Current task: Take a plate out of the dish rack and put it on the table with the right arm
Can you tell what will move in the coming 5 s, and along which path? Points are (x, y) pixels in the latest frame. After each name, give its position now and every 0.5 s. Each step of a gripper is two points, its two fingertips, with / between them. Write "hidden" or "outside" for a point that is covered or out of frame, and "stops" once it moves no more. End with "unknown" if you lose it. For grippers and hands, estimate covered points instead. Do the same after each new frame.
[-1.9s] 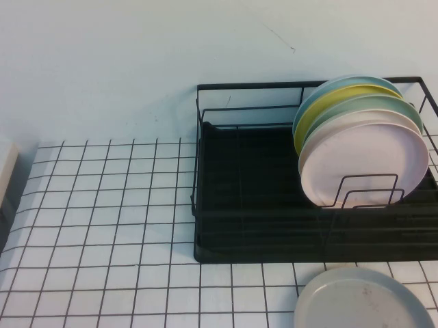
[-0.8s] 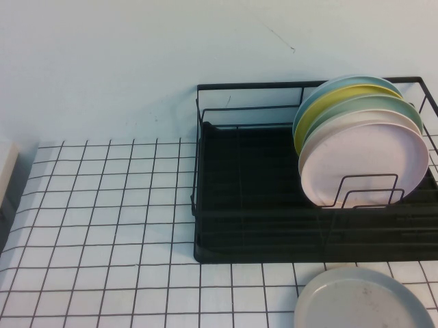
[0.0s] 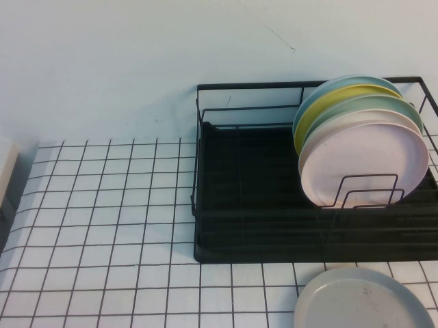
pale pink plate: (365, 166) (365, 166) (365, 166) (365, 166) (365, 166) (365, 166) (365, 166) (365, 166) (364, 165) (360, 146) (356, 121)
robot gripper: outside outside outside outside outside outside outside (400, 152)/(413, 121) (398, 142)/(407, 128) (402, 115)/(406, 113) (421, 95)/(423, 93)

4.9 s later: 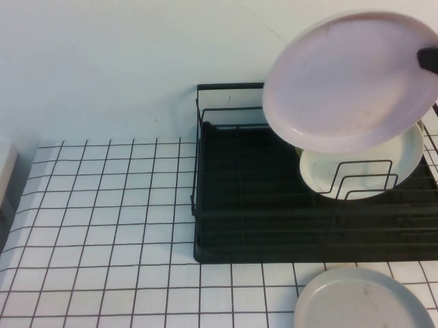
pale pink plate: (353, 83) (370, 276) (368, 297) (367, 315) (365, 318) stops
robot gripper: (418, 56)/(421, 53) (430, 249)/(433, 254) (424, 284)/(427, 289) (419, 302)/(424, 310) (420, 266)/(431, 277) outside outside outside outside outside outside

